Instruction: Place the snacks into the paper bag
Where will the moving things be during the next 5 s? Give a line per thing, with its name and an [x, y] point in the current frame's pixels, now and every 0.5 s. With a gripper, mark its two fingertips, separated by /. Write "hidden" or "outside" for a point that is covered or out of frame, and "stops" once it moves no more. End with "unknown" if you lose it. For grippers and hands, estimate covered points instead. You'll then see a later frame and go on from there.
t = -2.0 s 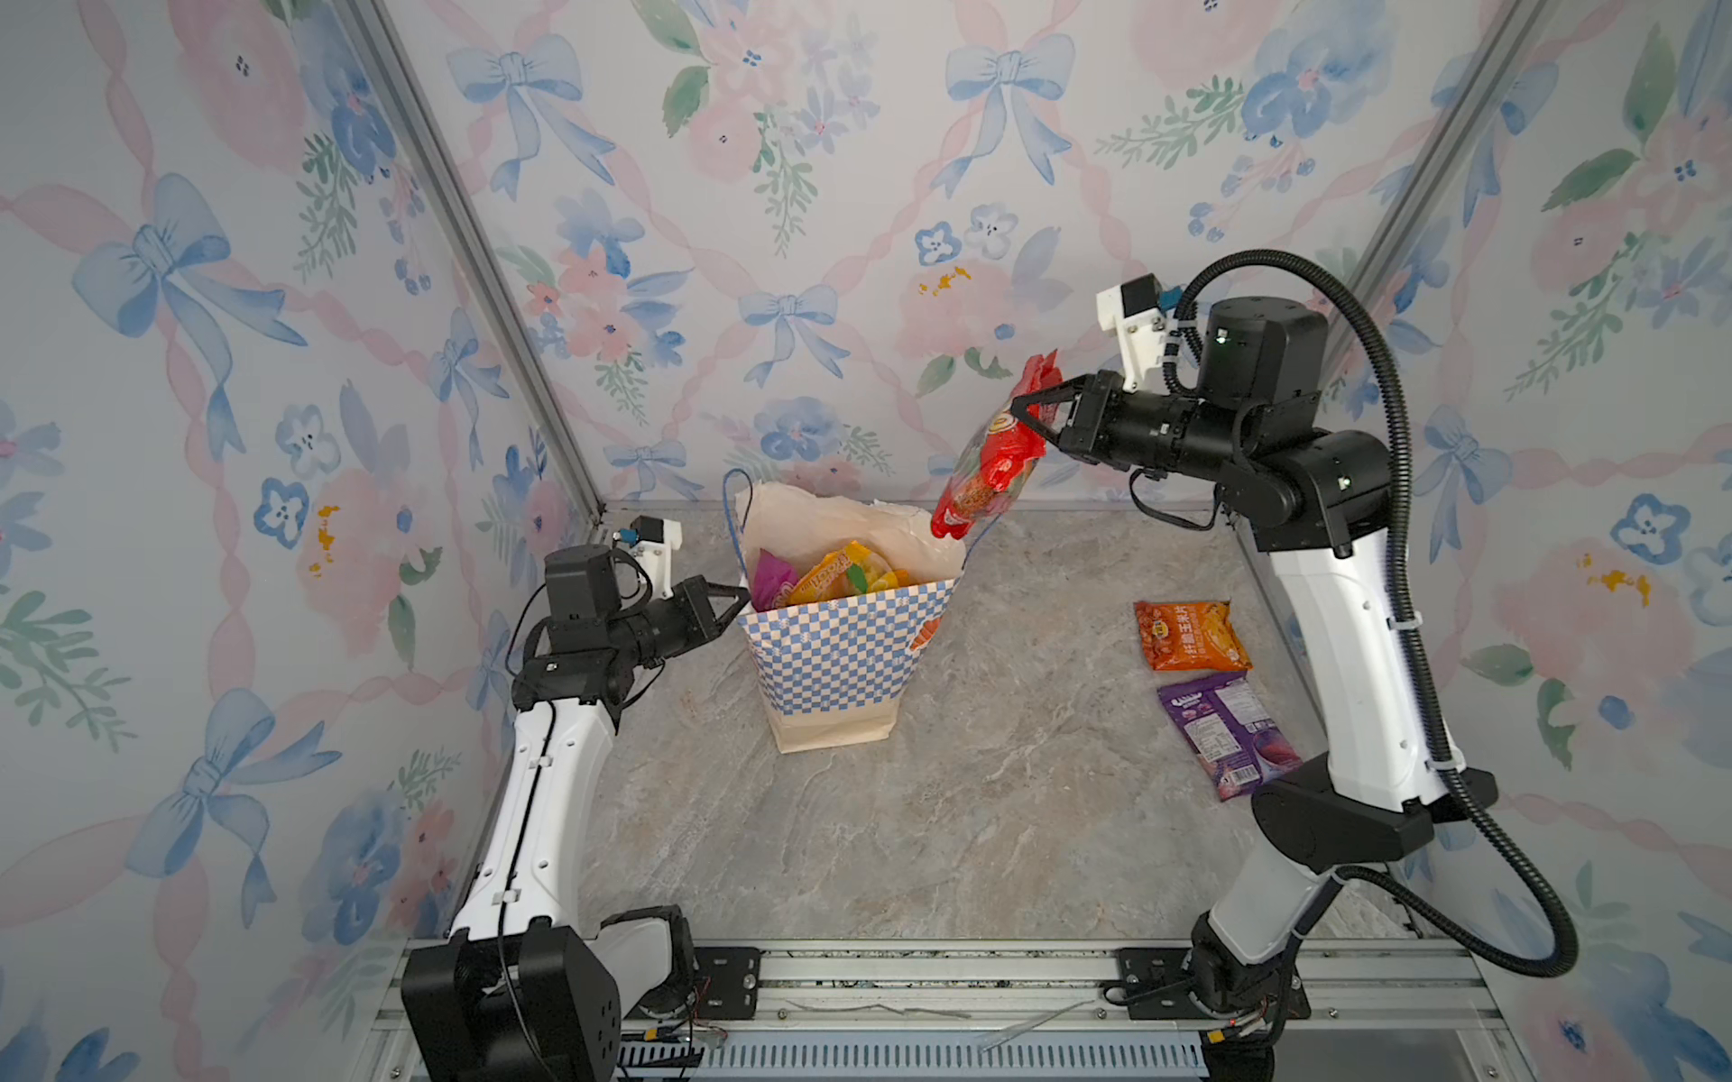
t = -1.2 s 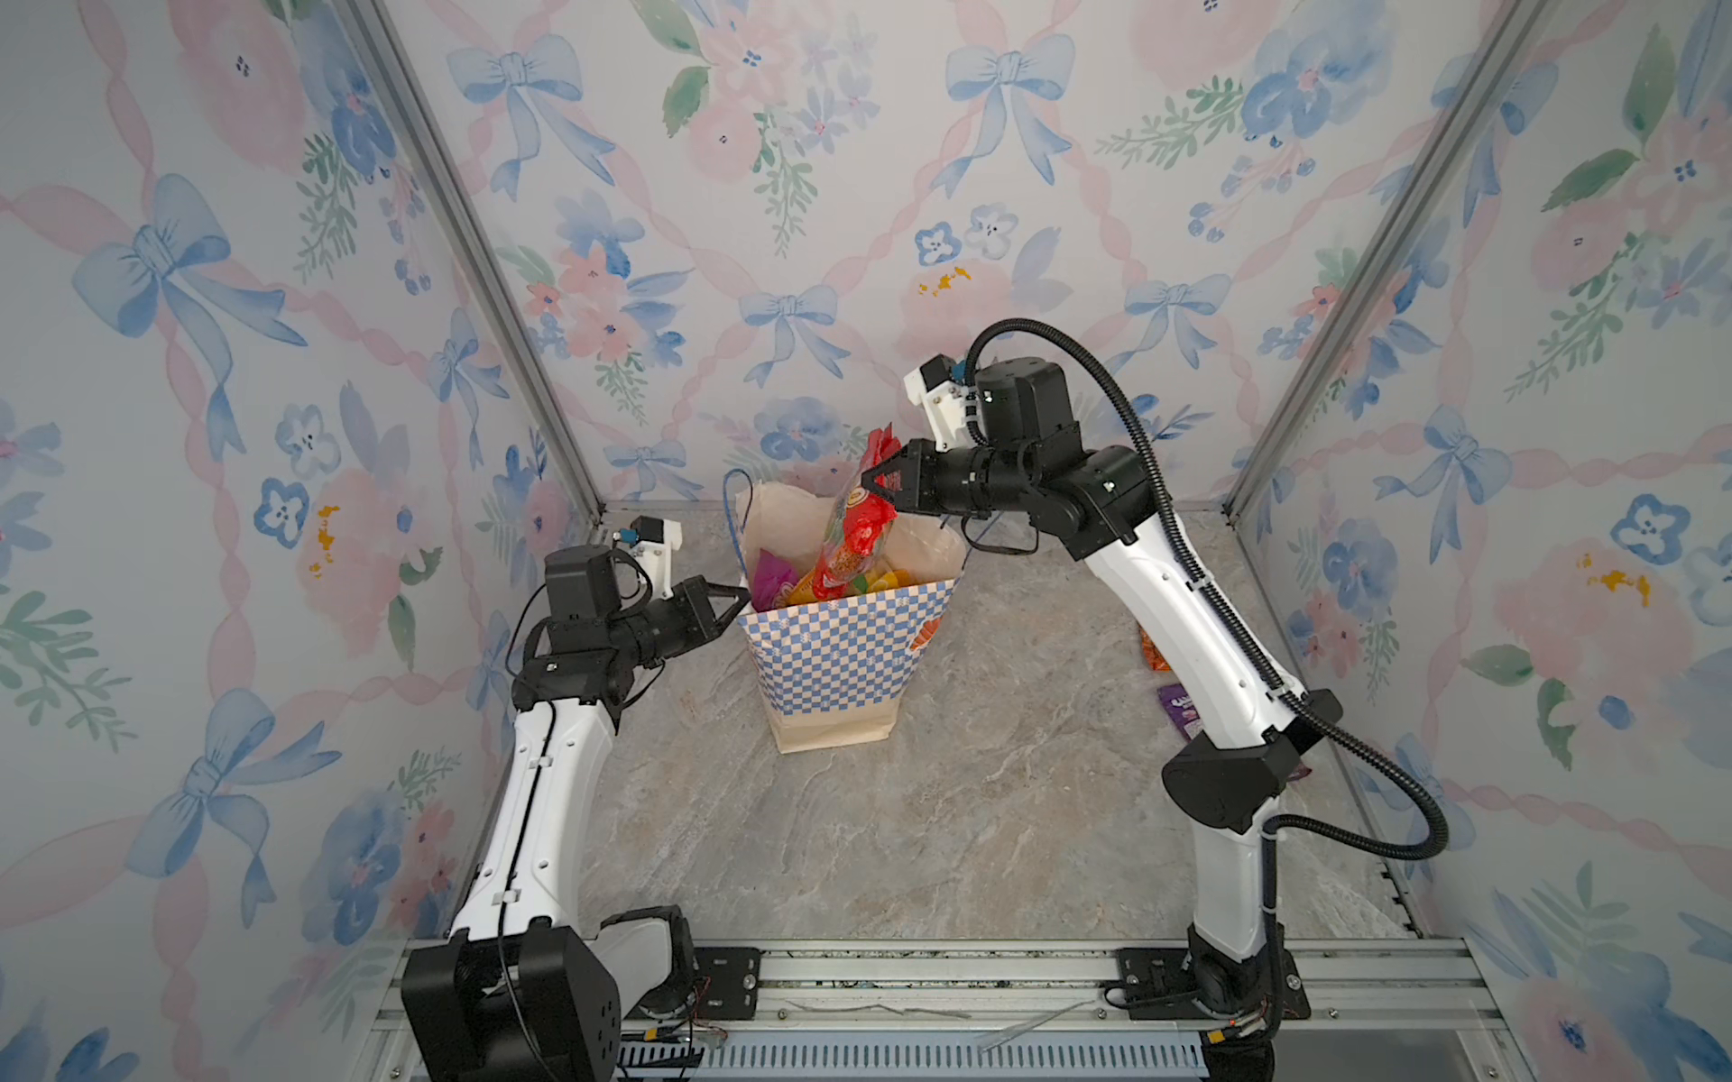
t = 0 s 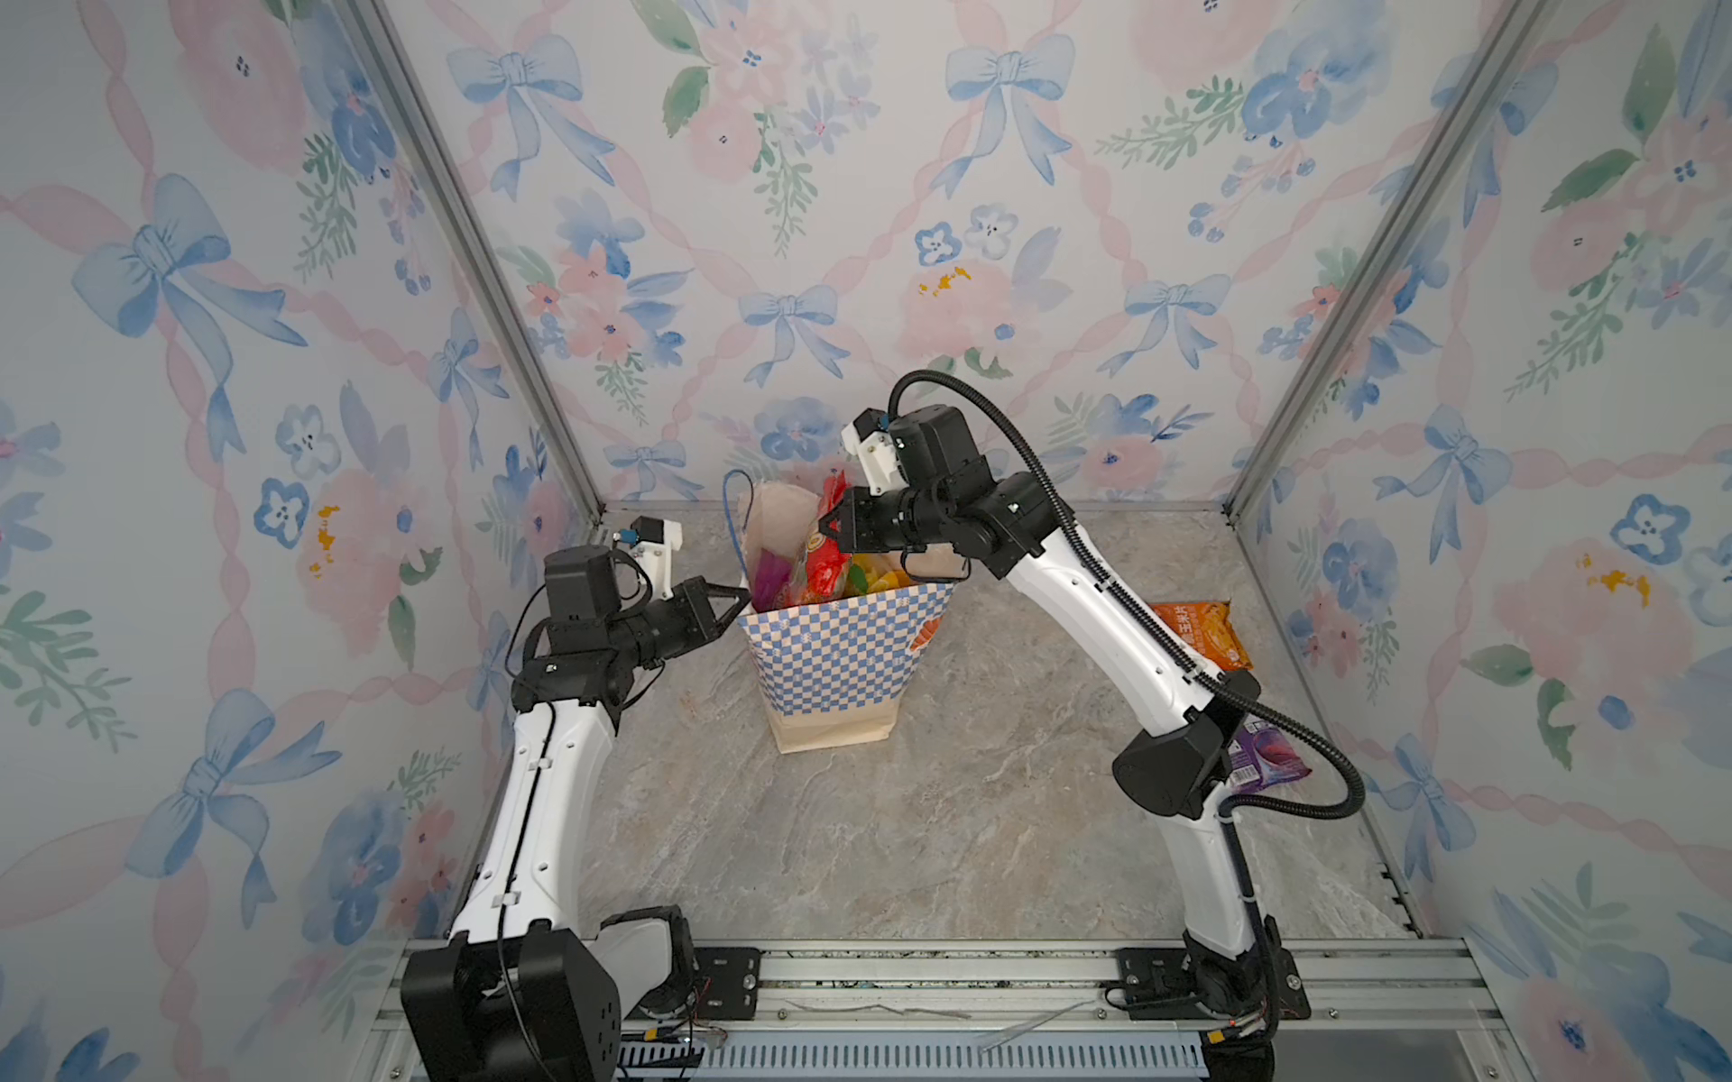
orange snack packet: [1191, 636] [1191, 636] [1191, 636] [1191, 636] [1191, 636] [1191, 636] [1191, 636] [1187, 636] [1182, 636] [1178, 636] [1152, 636]
robot's right gripper: [820, 524]/[821, 524] [801, 510]/[831, 510] [889, 460]/[946, 464] [1202, 549]/[1264, 592] [1234, 640]/[1275, 697] [1235, 614]/[1275, 665] [1222, 616]/[1262, 664] [1179, 591]/[1232, 624] [1216, 609]/[1280, 634] [1193, 623]/[1249, 652] [1137, 625]/[1179, 652]

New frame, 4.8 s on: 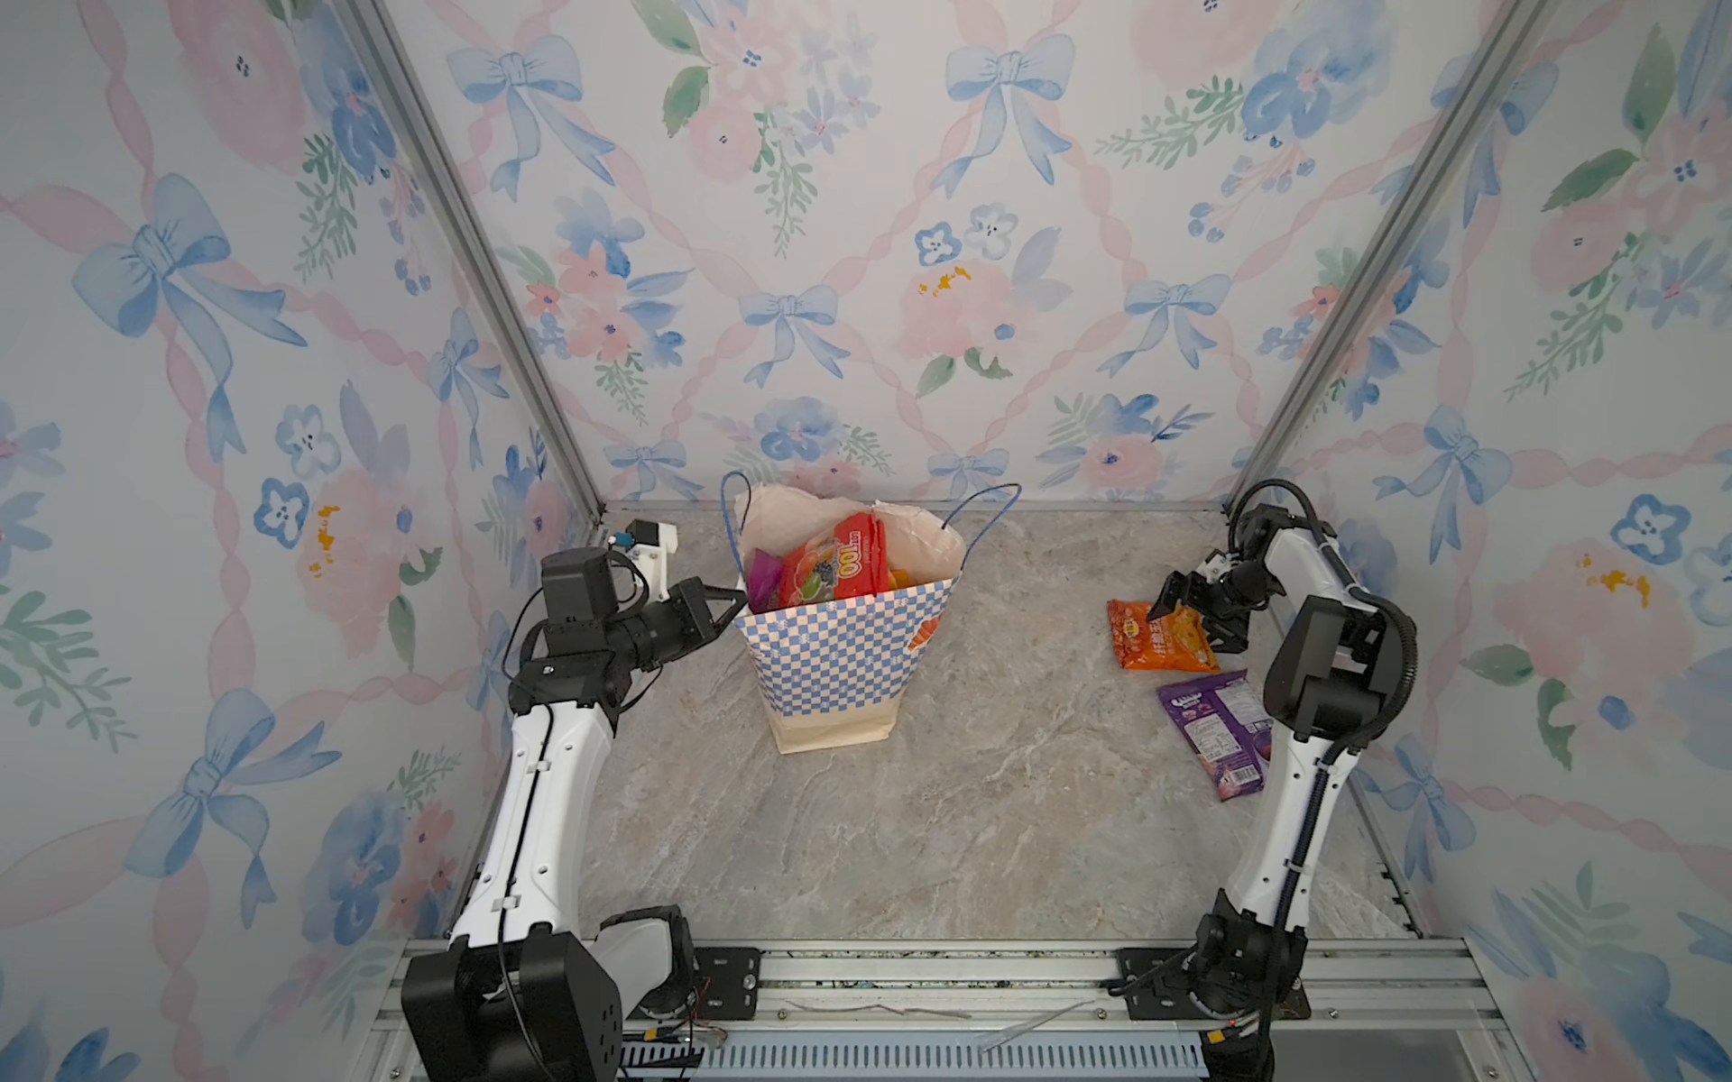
orange snack packet: [1161, 636] [1134, 636] [1137, 598] [1118, 472] [1002, 389] [851, 487] [811, 524] [786, 546] stops
robot's right gripper: [1148, 620]/[1196, 649] [1139, 634]/[1166, 652] [1154, 600]/[1155, 601] [1152, 471]/[1152, 472] [1021, 413]/[1023, 413] [866, 496]/[868, 496] [847, 516]/[849, 516] [814, 544]/[848, 536] [844, 529]/[892, 518] [1066, 527]/[1127, 535] [1206, 638]/[1284, 675]

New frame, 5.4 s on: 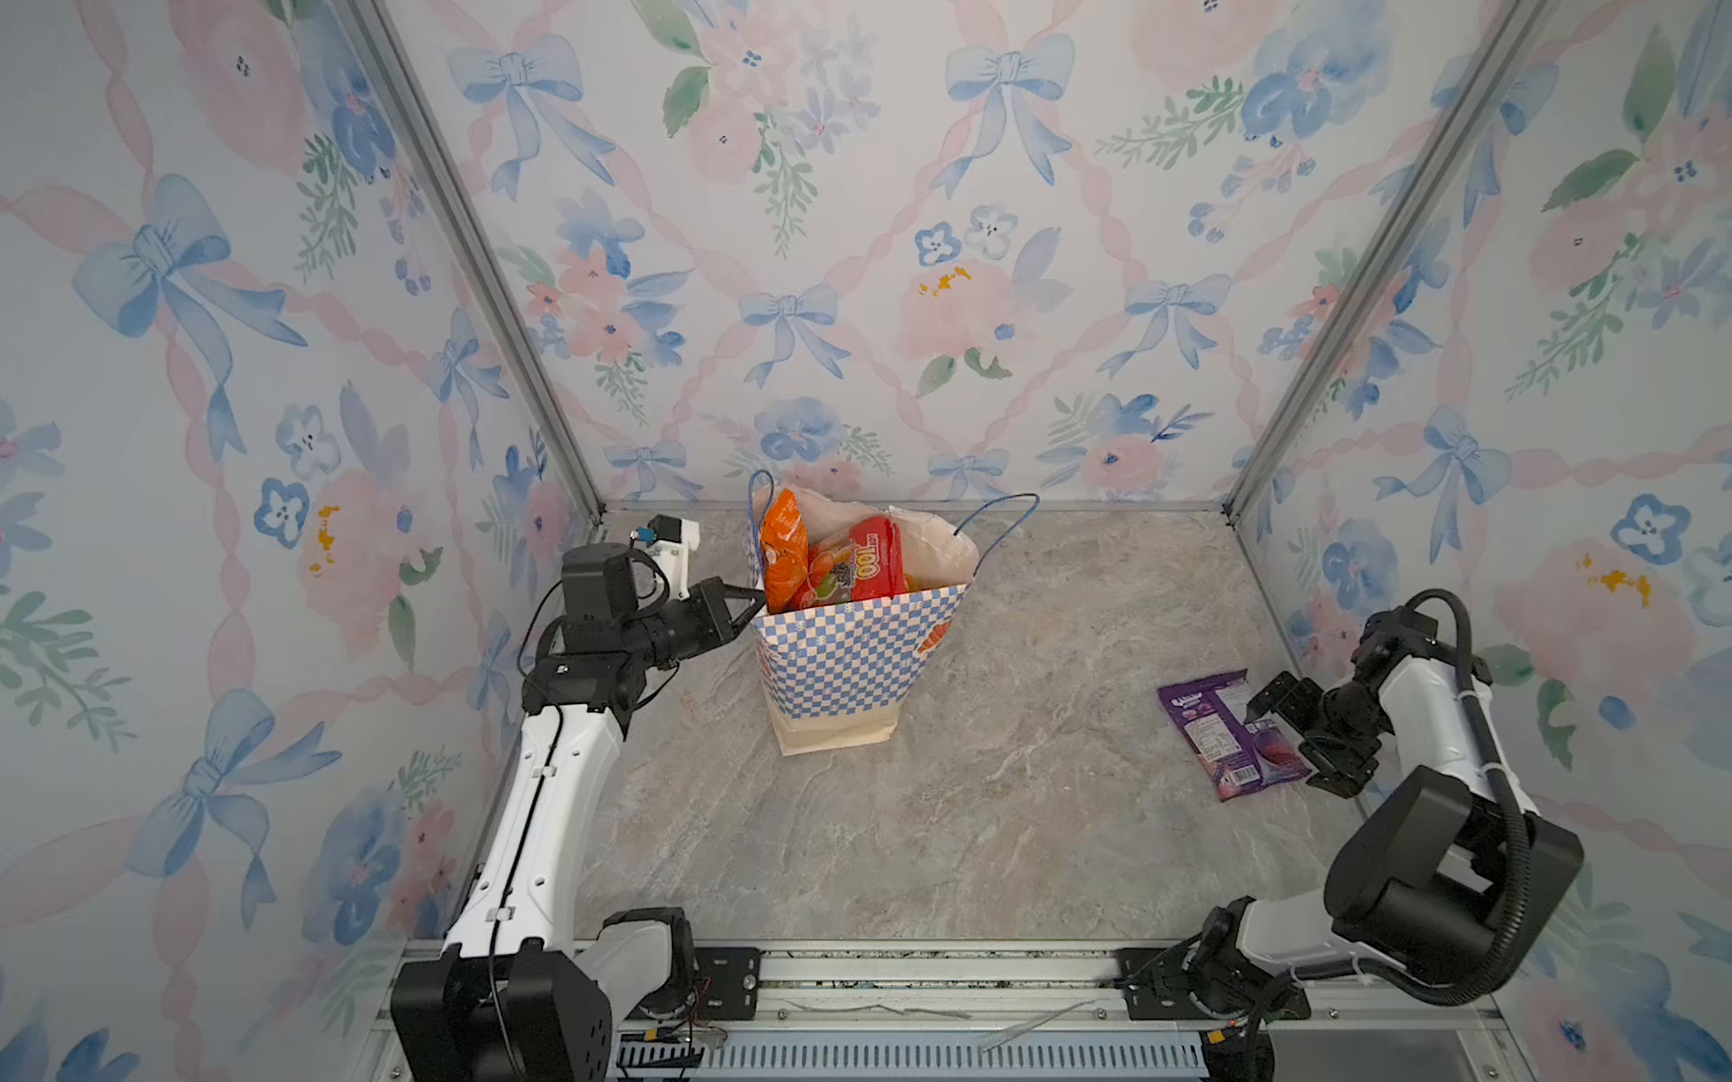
purple snack packet: [1231, 733] [1230, 733] [1225, 729] [1213, 680] [1201, 573] [1103, 473] [897, 481] [825, 514] [842, 495] [831, 527] [847, 563]
robot's right gripper: [1246, 723]/[1306, 780] [1240, 748]/[1278, 813] [1217, 728]/[1261, 789] [1223, 739]/[1234, 752] [1225, 650]/[1228, 653] [1134, 497]/[1138, 498] [902, 503]/[906, 502] [870, 544]/[874, 542] [892, 522]/[897, 520] [882, 536]/[893, 526] [857, 556]/[896, 523]

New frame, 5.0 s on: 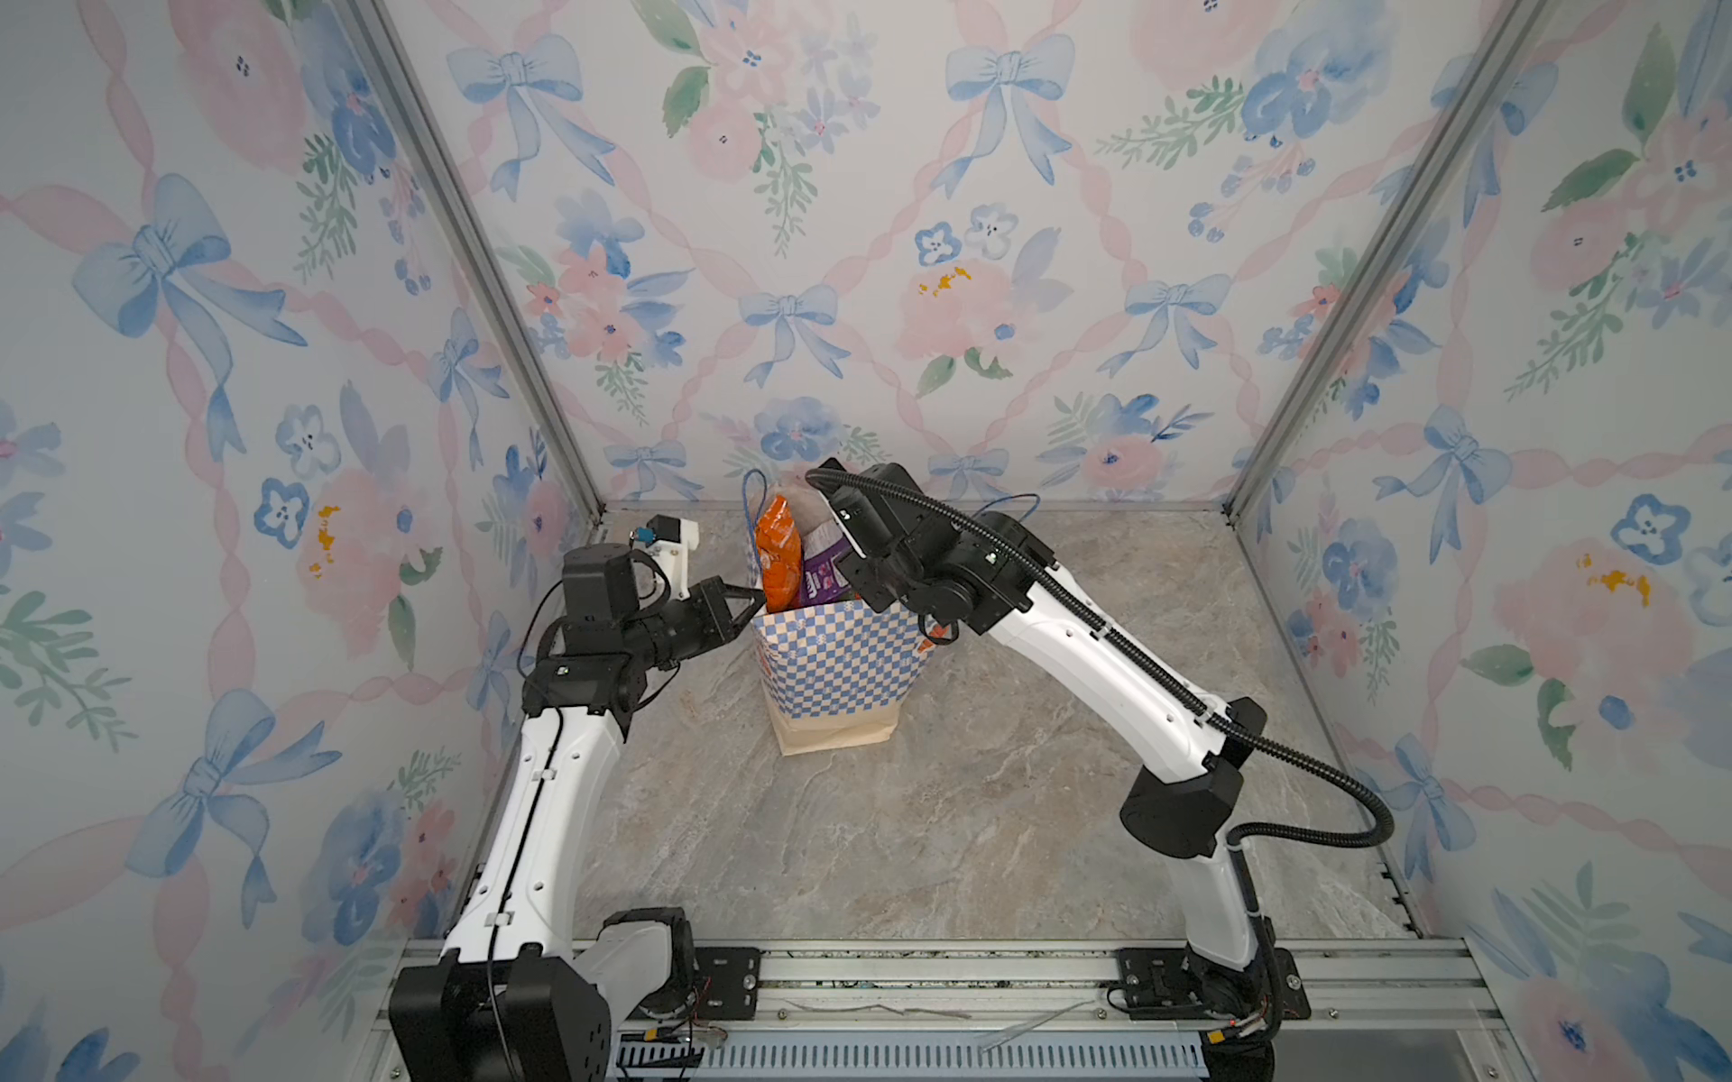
red snack packet: hidden [866, 582] [866, 582] [866, 582] [866, 582] [852, 582] [839, 582] [825, 582] [841, 576] stops
orange snack packet: [779, 555] [777, 552] [777, 552] [777, 552] [774, 552] [751, 556] [729, 561] [706, 565] [722, 556] stops
purple snack packet: [847, 563] [852, 552] [852, 552] [852, 552] [850, 555] [824, 563] [799, 571] [774, 579] [788, 573] stops
robot's left gripper: [762, 596]/[763, 596] [762, 596]/[763, 596] [762, 596]/[763, 596] [762, 596]/[763, 596] [760, 597]/[766, 594] [755, 587]/[768, 582] [747, 584]/[758, 579] [729, 576]/[740, 571] [650, 536]/[678, 520] [623, 555]/[663, 530] [648, 550]/[680, 532]
robot's right gripper: [857, 556]/[896, 523] [1020, 481]/[1095, 476] [1013, 512]/[1077, 521] [981, 511]/[1036, 525] [983, 503]/[995, 507] [969, 488]/[970, 489] [916, 460]/[916, 461] [986, 481]/[987, 482] [1004, 486]/[1005, 486] stops

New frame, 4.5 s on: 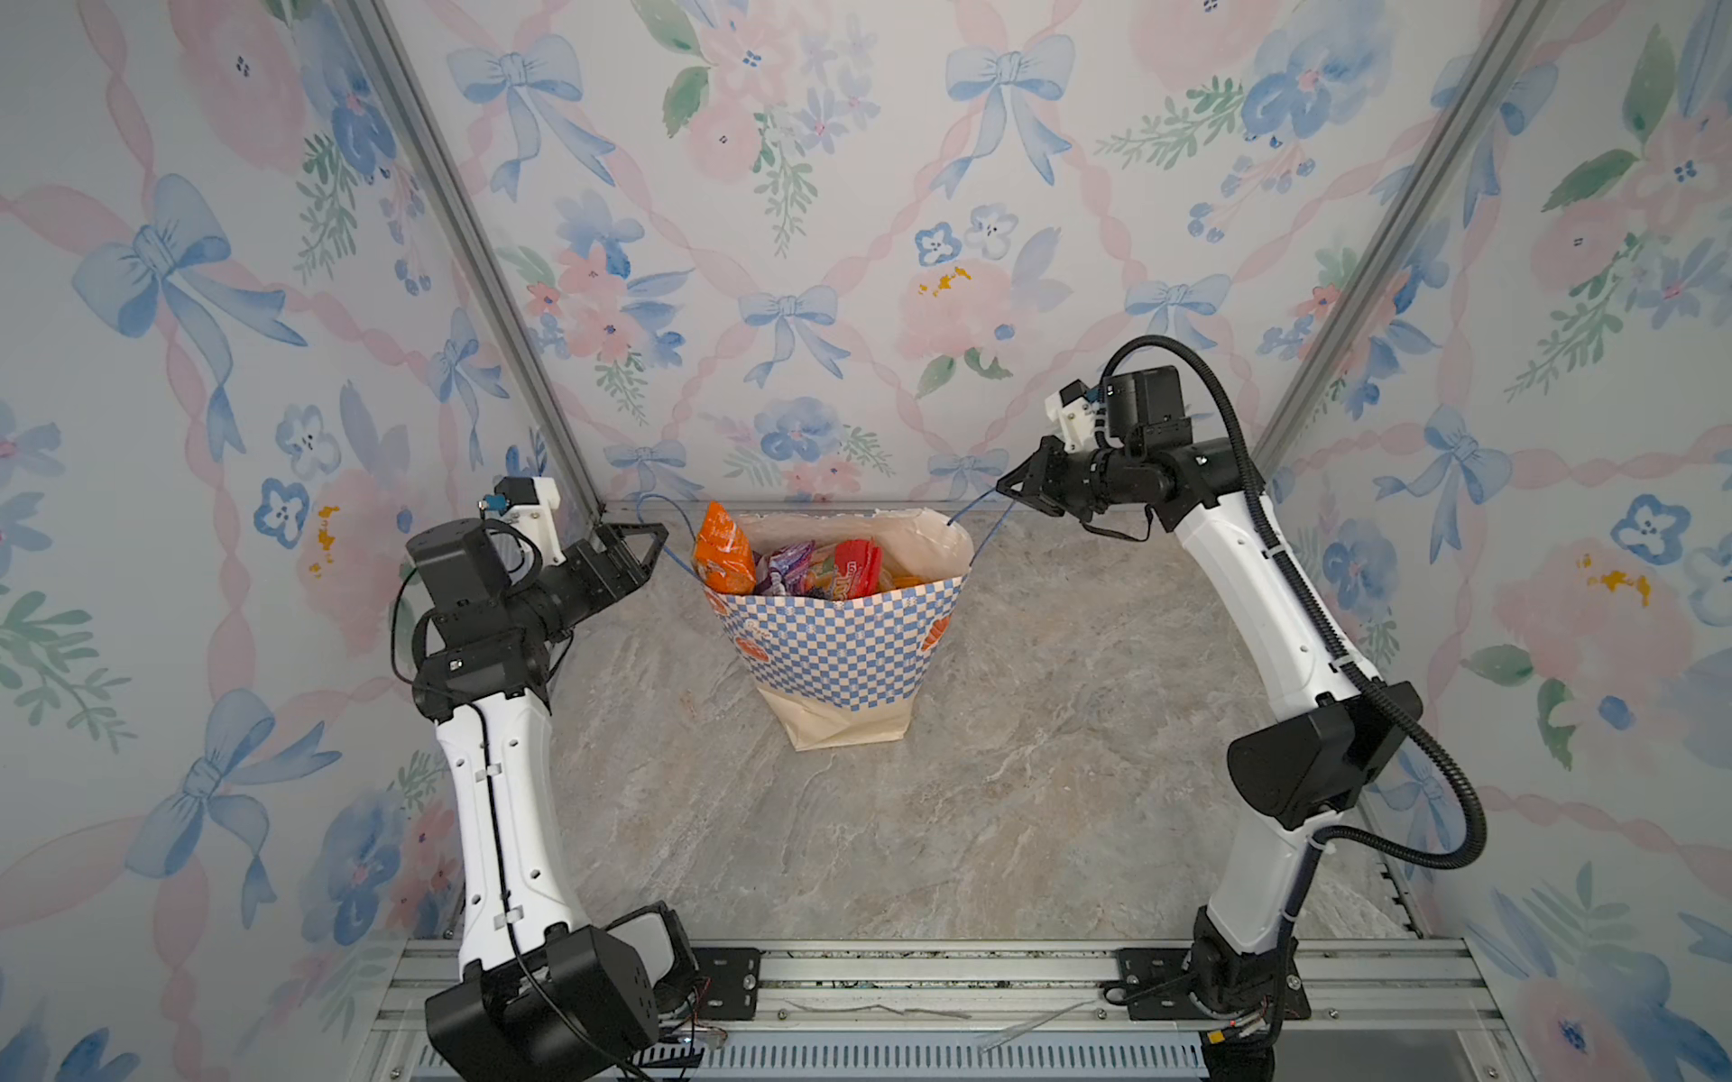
red snack packet: [844, 573] [844, 573] [846, 570] [850, 565] [892, 548] [917, 547] [911, 572] [896, 601] [909, 606] [896, 586] [899, 581]
orange snack packet: [725, 555] [725, 555] [728, 551] [733, 546] [787, 514] [824, 511] [838, 532] [855, 522] [859, 538] [820, 534] [821, 527]
purple snack packet: [788, 573] [788, 573] [791, 570] [796, 565] [840, 538] [865, 535] [873, 555] [896, 555] [903, 562] [866, 553] [865, 549]
blue checkered paper bag: [839, 622] [839, 622] [840, 619] [842, 614] [870, 601] [894, 601] [898, 617] [885, 625] [898, 629] [884, 624] [884, 611]
robot's left gripper: [623, 555]/[663, 530] [648, 550]/[680, 532] [668, 533]/[680, 526] [702, 513]/[703, 512] [806, 475]/[806, 474] [846, 482]/[847, 481] [856, 503]/[857, 502] [852, 554]/[853, 553] [843, 483]/[844, 482] [834, 528]/[834, 528] [803, 454]/[804, 454]
robot's right gripper: [1001, 484]/[1002, 485] [1000, 484]/[1002, 485] [991, 481]/[993, 482] [968, 470]/[969, 471] [912, 461]/[913, 461] [903, 448]/[904, 448] [913, 458]/[914, 459] [914, 506]/[915, 506] [926, 477]/[927, 477] [916, 481]/[918, 481] [933, 483]/[934, 483]

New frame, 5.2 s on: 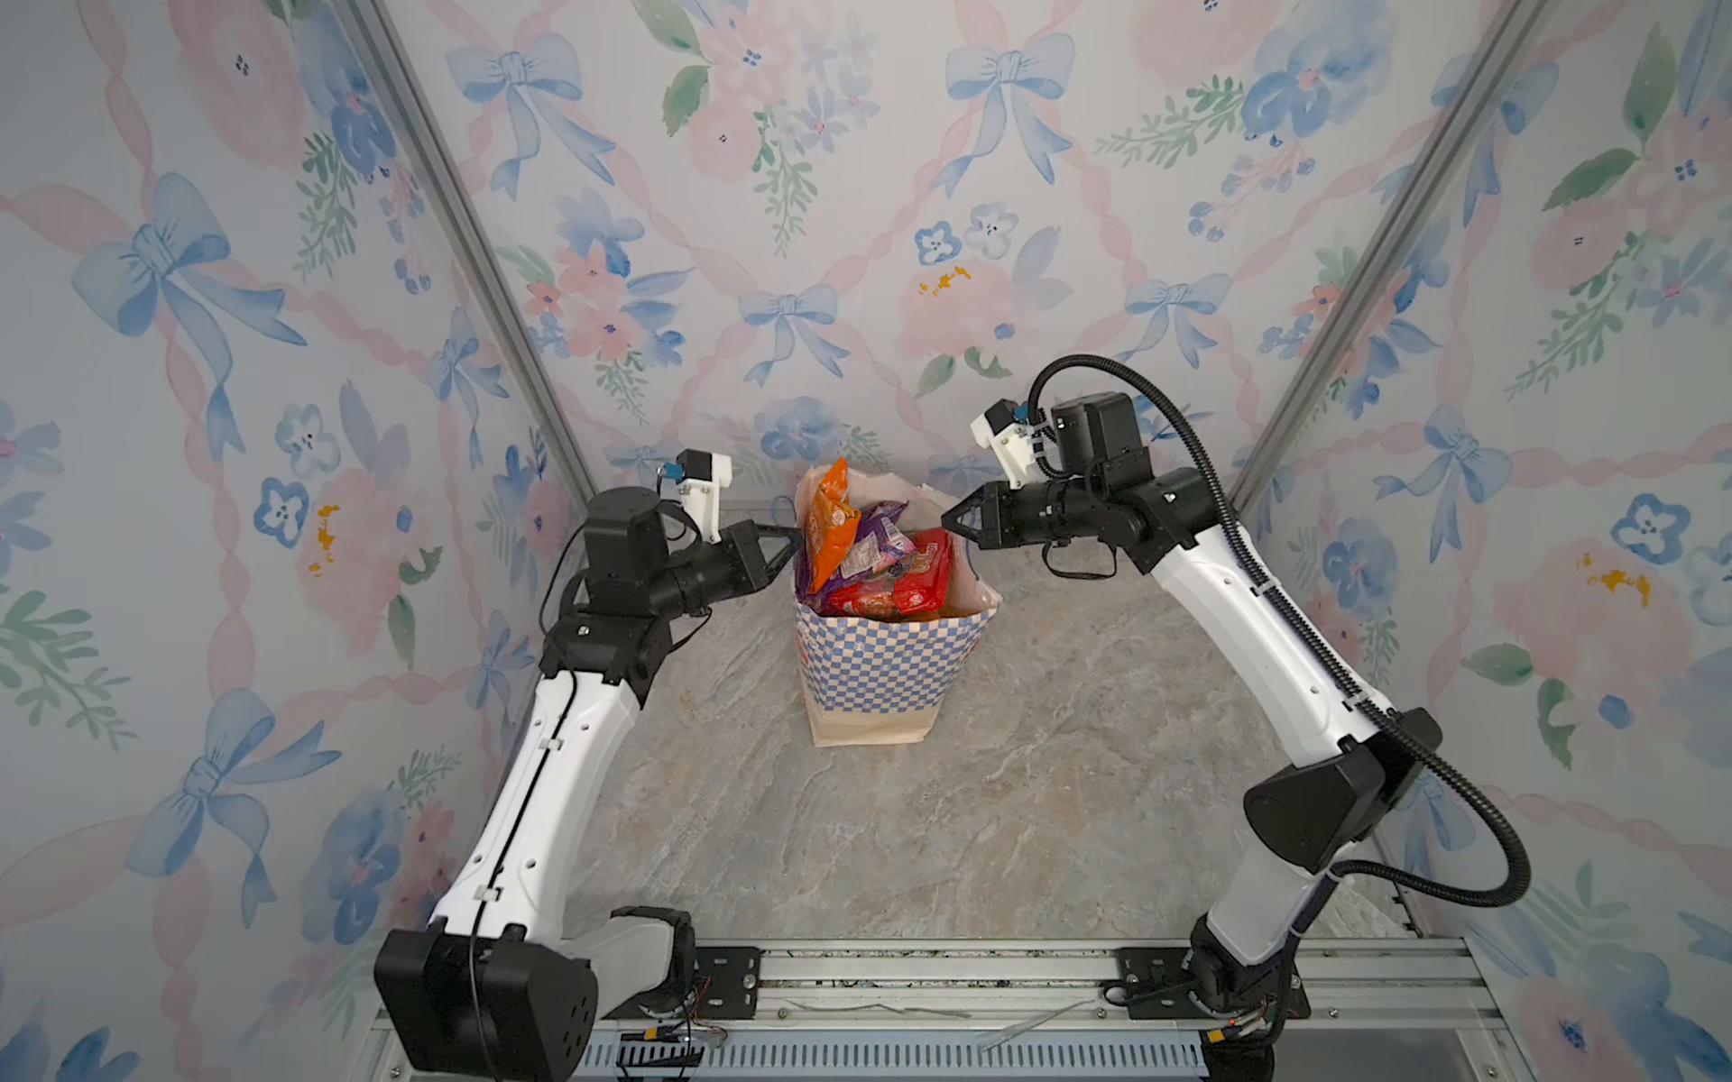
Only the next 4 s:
robot's left gripper: [801, 535]/[802, 535] [787, 574]/[791, 573] [756, 569]/[800, 559] [743, 583]/[791, 575] [673, 602]/[743, 594] [660, 641]/[727, 632] [662, 648]/[728, 645] [681, 657]/[746, 660] unknown
robot's right gripper: [942, 522]/[943, 522] [912, 529]/[938, 527] [936, 513]/[979, 514] [1068, 525]/[1126, 528] [1155, 621]/[1219, 638] [1110, 659]/[1174, 660] [1116, 648]/[1182, 652] [1119, 643]/[1186, 648] unknown

